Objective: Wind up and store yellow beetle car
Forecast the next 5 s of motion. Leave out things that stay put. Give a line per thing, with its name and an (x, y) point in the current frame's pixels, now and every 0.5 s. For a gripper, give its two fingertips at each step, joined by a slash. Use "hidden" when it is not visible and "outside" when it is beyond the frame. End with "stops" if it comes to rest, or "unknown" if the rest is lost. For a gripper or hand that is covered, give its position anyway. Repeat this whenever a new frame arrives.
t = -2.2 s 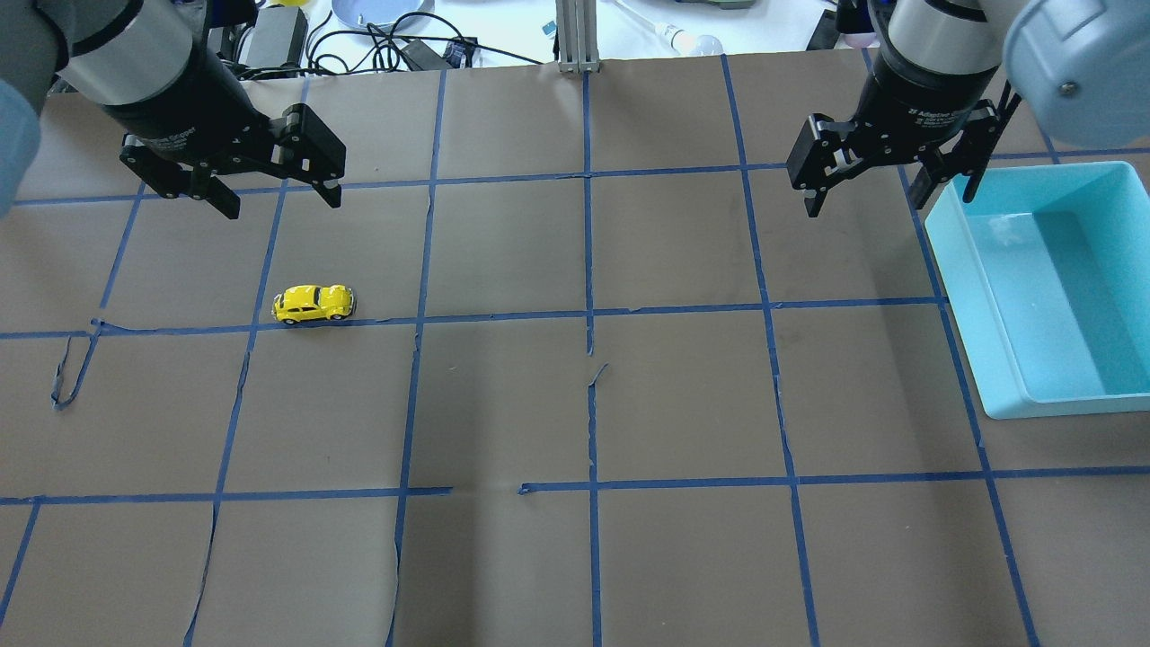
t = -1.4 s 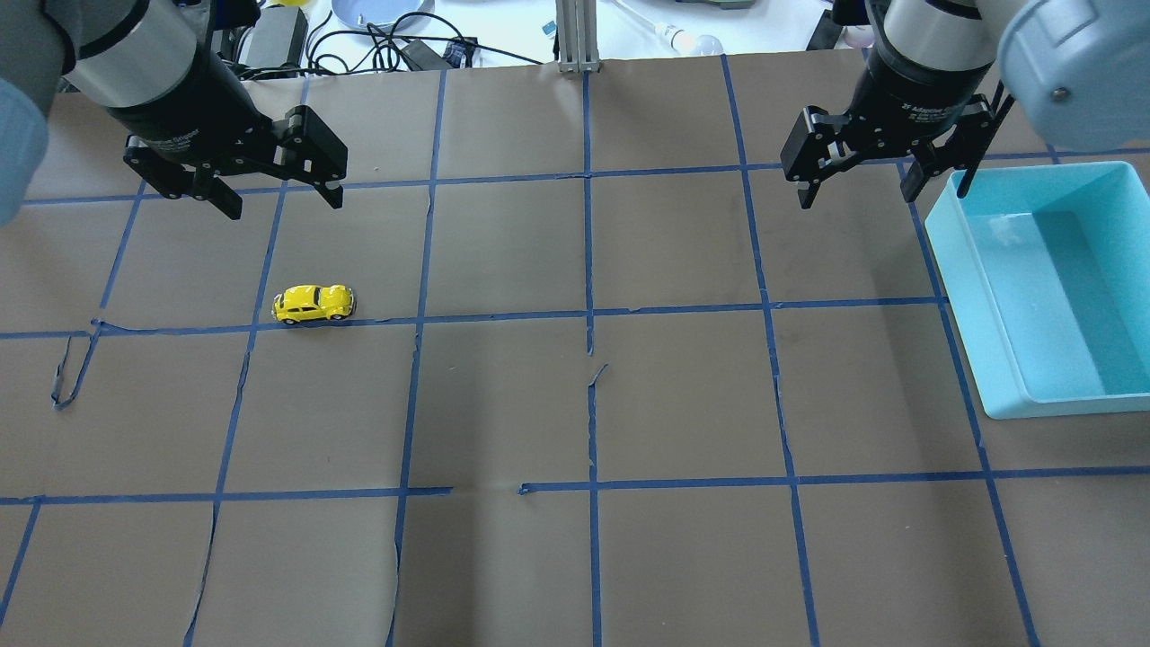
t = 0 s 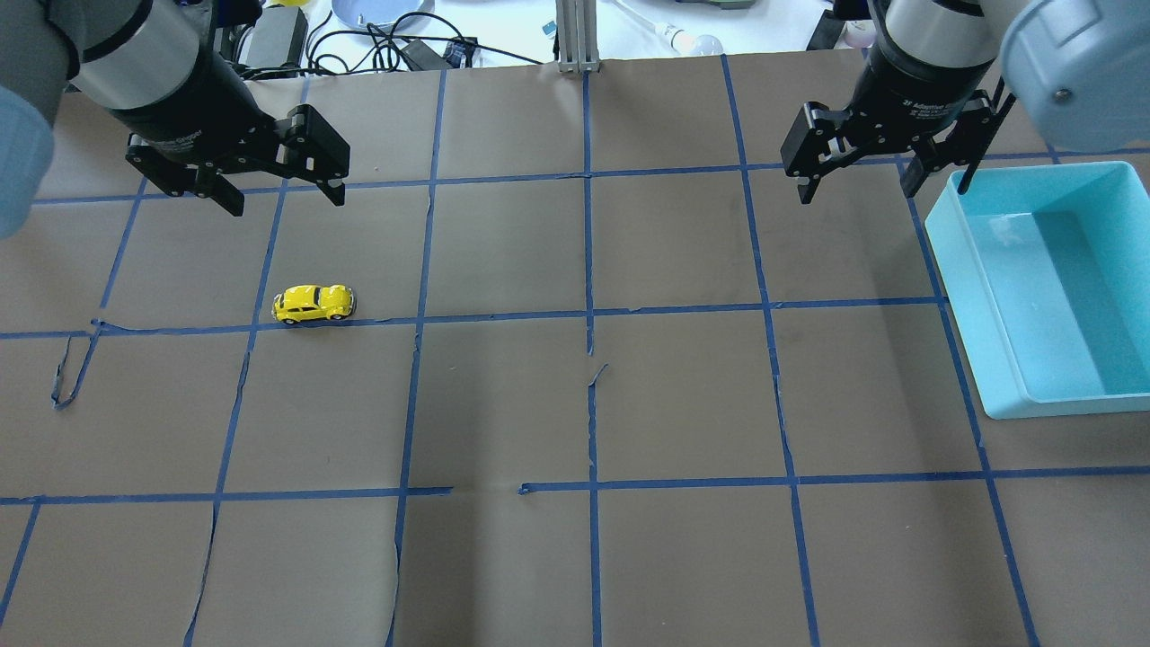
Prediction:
robot's left gripper: (255, 206)/(343, 195) (252, 206)/(341, 195) (257, 208)/(345, 197) (258, 204)/(338, 209) (259, 185)/(308, 223) (288, 182)/(305, 234) (293, 235)/(296, 285) (305, 258)/(299, 307) (315, 273)/(309, 320) (328, 273)/(324, 314) (330, 283)/(327, 310)

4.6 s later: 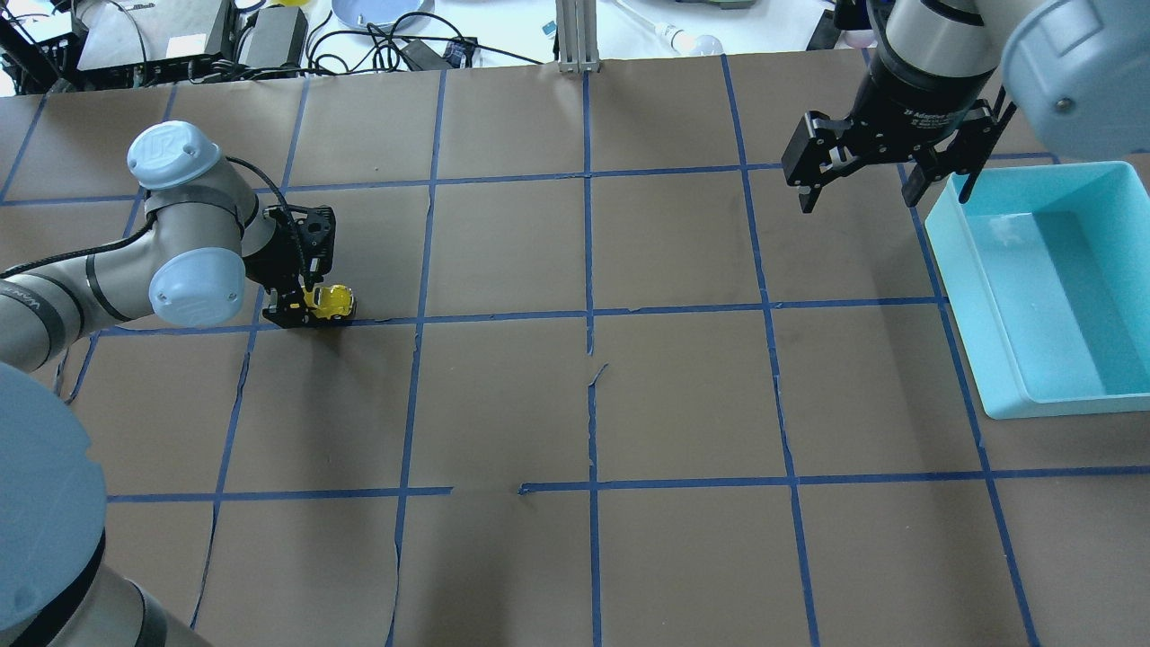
yellow toy beetle car: (314, 304) (308, 304) (298, 305) (276, 308) (256, 310) (239, 312) (235, 313) (262, 308) (300, 301) (322, 302) (320, 304)
robot's left gripper: (332, 274)/(327, 315) (328, 284)/(325, 309) (314, 286)/(312, 311) (294, 289)/(292, 314) (280, 290)/(276, 315) (258, 294)/(253, 319) (256, 294)/(252, 319) (274, 286)/(271, 311) (331, 279)/(329, 304) (341, 285)/(339, 310) (338, 287)/(336, 312)

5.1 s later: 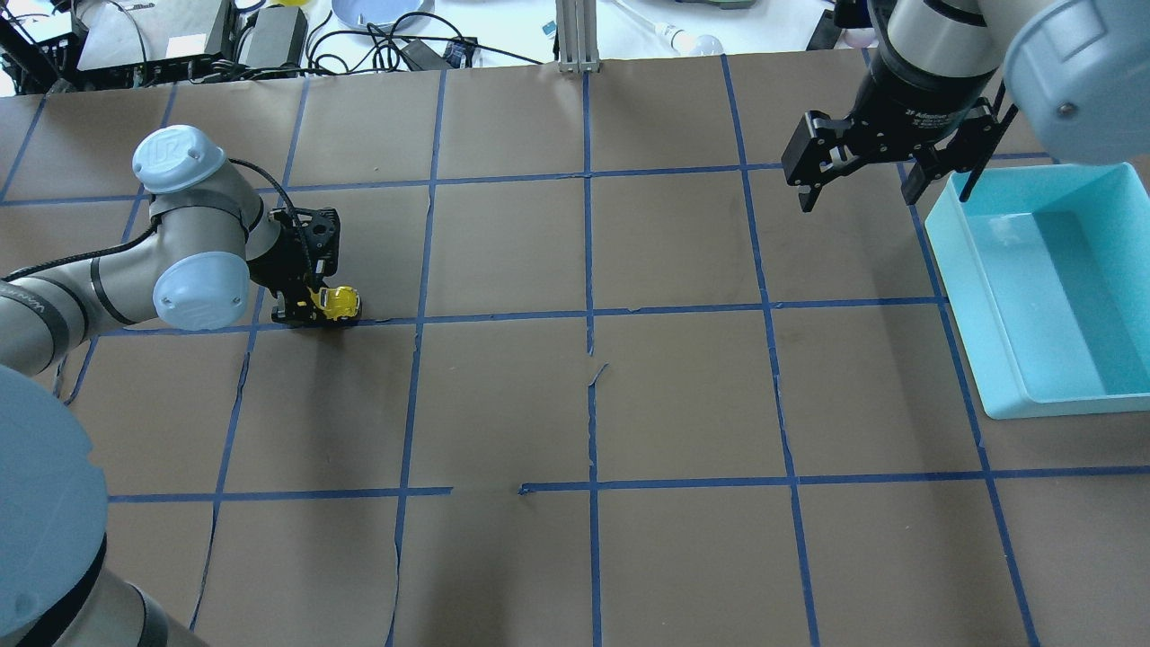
yellow toy beetle car: (320, 304) (313, 304) (295, 307) (276, 310) (266, 313) (262, 315) (280, 315) (427, 304) (546, 295) (612, 290) (677, 286)
robot's left gripper: (338, 287)/(336, 312) (328, 287)/(326, 312) (312, 288)/(310, 313) (297, 293)/(294, 318) (286, 296)/(283, 321) (279, 298)/(275, 323) (273, 282)/(267, 333) (273, 282)/(266, 333) (273, 281)/(266, 333) (273, 281)/(266, 333) (268, 269)/(264, 322)
robot's right gripper: (810, 203)/(907, 197) (809, 203)/(906, 197) (809, 203)/(906, 197) (808, 204)/(905, 197) (808, 204)/(905, 198) (808, 205)/(905, 199) (809, 205)/(906, 199) (809, 204)/(906, 198) (813, 204)/(911, 197) (817, 205)/(913, 199) (800, 211)/(874, 177)

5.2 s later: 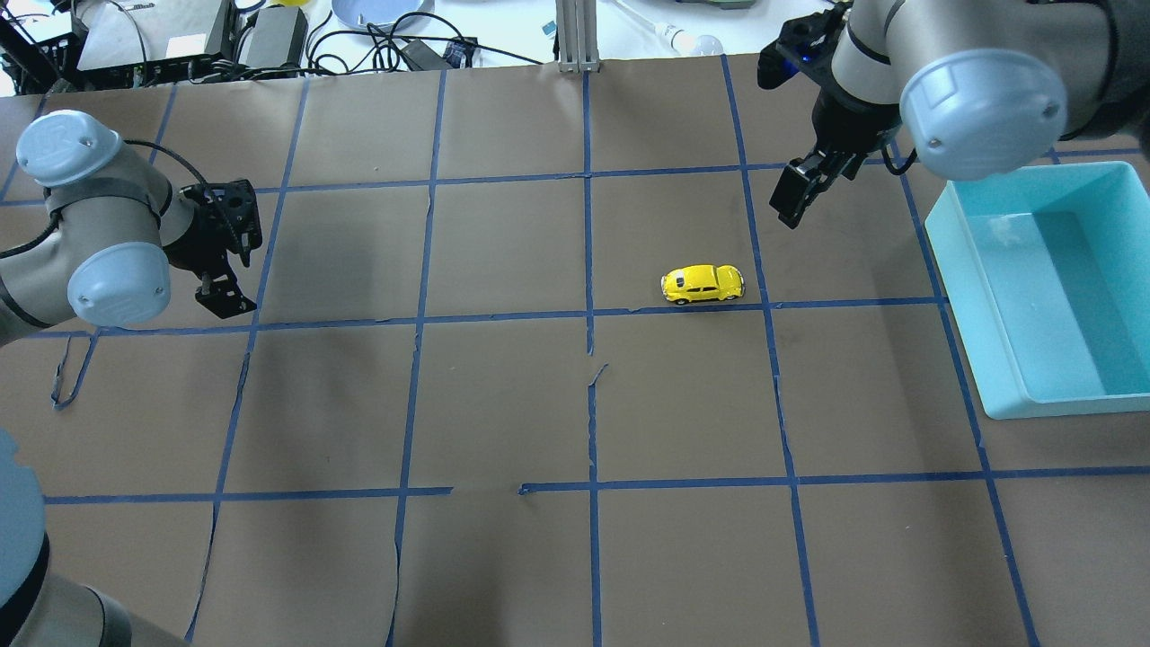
yellow toy beetle car: (703, 284) (703, 284) (703, 284) (703, 284) (703, 284) (703, 283) (706, 273) (826, 243) (948, 212) (1018, 222) (1042, 268)
robot's left gripper: (262, 254)/(266, 307) (274, 200)/(305, 251) (270, 187)/(331, 222) (227, 208)/(314, 205) (211, 201)/(303, 193) (219, 194)/(310, 186) (240, 191)/(330, 186) (244, 187)/(334, 183) stops
robot's right gripper: (794, 218)/(852, 174) (758, 256)/(779, 202) (732, 281)/(731, 224) (727, 300)/(723, 245) (718, 305)/(715, 250) (711, 307)/(709, 262) (714, 286)/(713, 259) (775, 231)/(775, 203) (974, 207)/(967, 178) (1096, 248)/(1080, 219) (1104, 303)/(1087, 276)

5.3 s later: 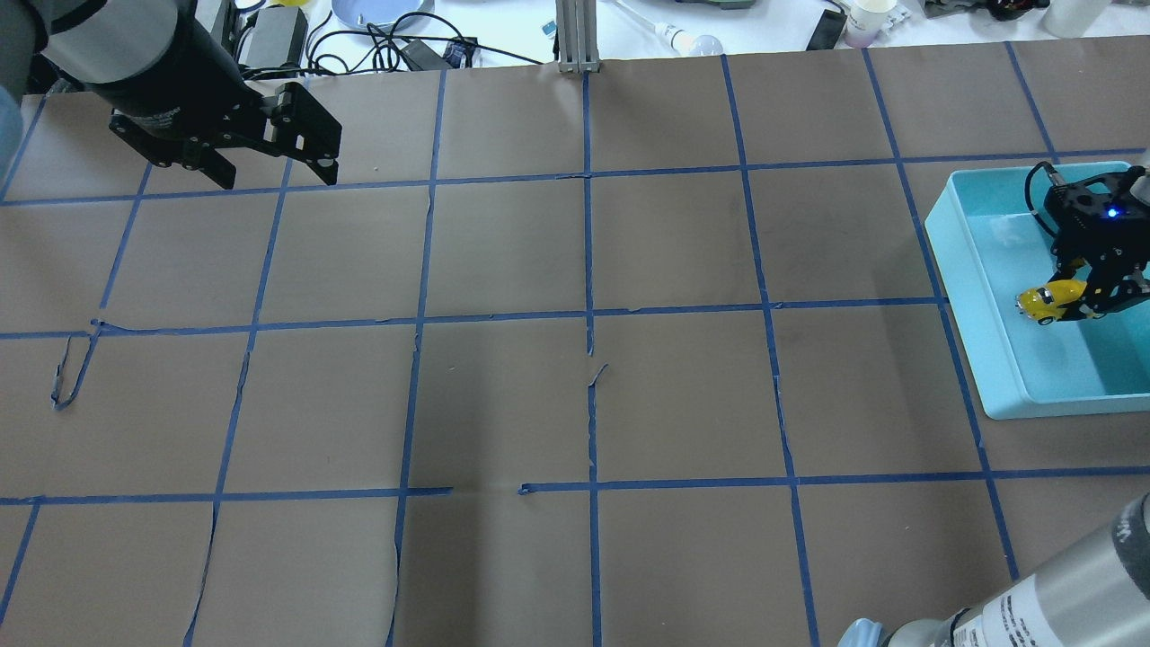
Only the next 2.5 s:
yellow toy beetle car: (1058, 298) (1052, 306) (1046, 313) stops
robot's right gripper: (1089, 315)/(1073, 289) (1087, 323)/(1069, 285) (1131, 294)/(1132, 235) (1092, 251)/outside (946, 211)/(1044, 208) (817, 223)/(915, 229)

